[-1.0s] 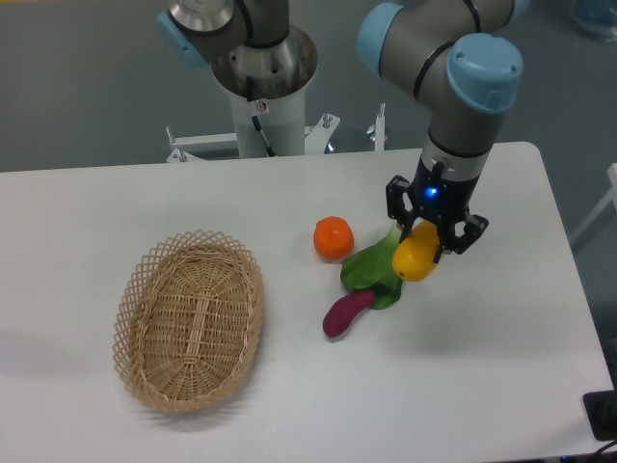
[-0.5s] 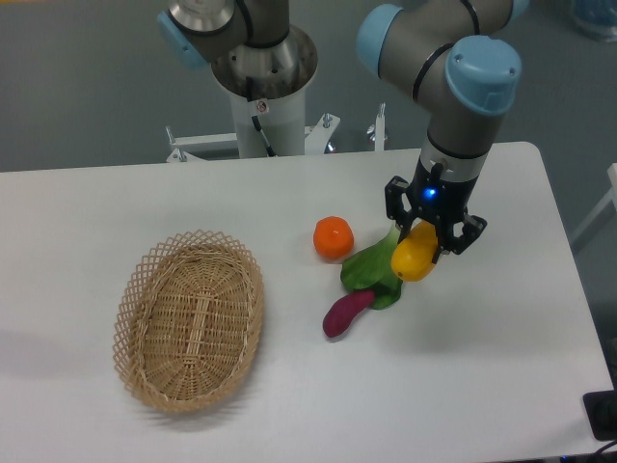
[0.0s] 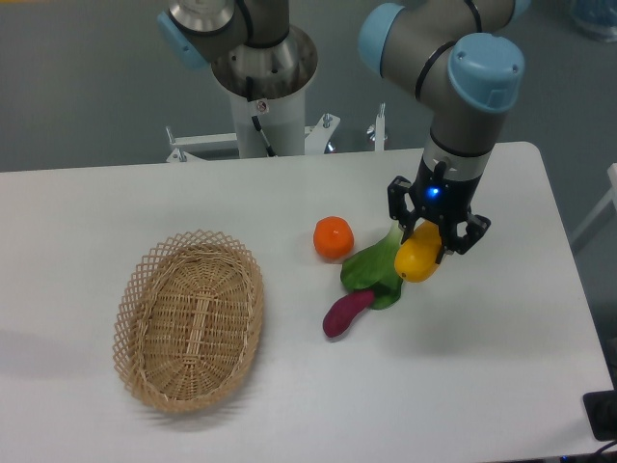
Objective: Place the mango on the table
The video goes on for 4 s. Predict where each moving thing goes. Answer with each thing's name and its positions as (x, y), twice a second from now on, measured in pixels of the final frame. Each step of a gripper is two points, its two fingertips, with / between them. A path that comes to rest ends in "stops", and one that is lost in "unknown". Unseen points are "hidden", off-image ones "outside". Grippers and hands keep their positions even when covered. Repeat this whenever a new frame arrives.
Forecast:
yellow mango: (418, 252) (426, 264) (431, 305) (413, 353) (400, 363) (387, 368) stops
gripper: (436, 258)/(409, 243) (438, 261)/(411, 247) (453, 303)/(427, 289) (432, 359)/(405, 347) (403, 371)/(377, 357) (405, 374)/(370, 354) (422, 379)/(372, 353) (444, 351)/(391, 319) (461, 299)/(414, 261)

